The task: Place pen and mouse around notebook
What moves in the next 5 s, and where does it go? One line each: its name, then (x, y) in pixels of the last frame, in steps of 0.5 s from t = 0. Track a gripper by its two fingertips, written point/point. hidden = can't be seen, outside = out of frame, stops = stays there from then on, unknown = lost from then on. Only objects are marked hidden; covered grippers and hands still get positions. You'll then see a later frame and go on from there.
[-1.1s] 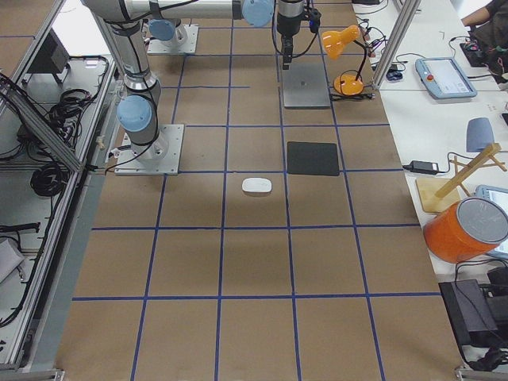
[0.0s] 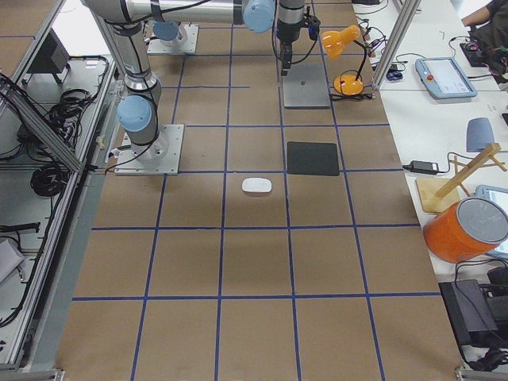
white computer mouse: (256, 185) (256, 185) (256, 185) (256, 185) (256, 185) (256, 185) (275, 165) (294, 152) (312, 144) (314, 146) (311, 150)
pink pen: hidden (254, 14) (254, 14) (254, 14) (254, 14) (254, 14) (257, 10) (262, 16) (268, 29) hidden hidden
right gripper: (284, 76)/(284, 71) (282, 123)/(282, 116) (274, 156)/(274, 148) (263, 182)/(263, 173) (258, 194)/(258, 184) (258, 194)/(258, 183) (276, 173)/(276, 163) (295, 159)/(295, 149) (314, 151)/(313, 140) (317, 152)/(316, 142) (313, 157)/(313, 146)
left gripper: outside outside outside (254, 17)/(254, 11) (254, 16)/(254, 11) (255, 16)/(255, 12) (258, 13)/(258, 9) (264, 17)/(262, 14) (271, 27)/(268, 25) (269, 43)/(263, 42) (263, 62)/(256, 61)

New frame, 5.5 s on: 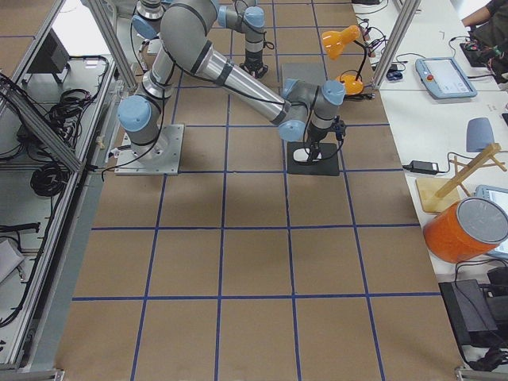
right gripper: (310, 162)/(310, 151) (301, 127)/(301, 118) (291, 93)/(291, 86) (290, 82)/(290, 76) (291, 75)/(291, 70) (292, 69)/(292, 63) (290, 67)/(291, 62) stops
left gripper: (257, 79)/(248, 79) (263, 69)/(252, 66) (270, 59)/(255, 53) outside outside outside outside outside outside outside outside

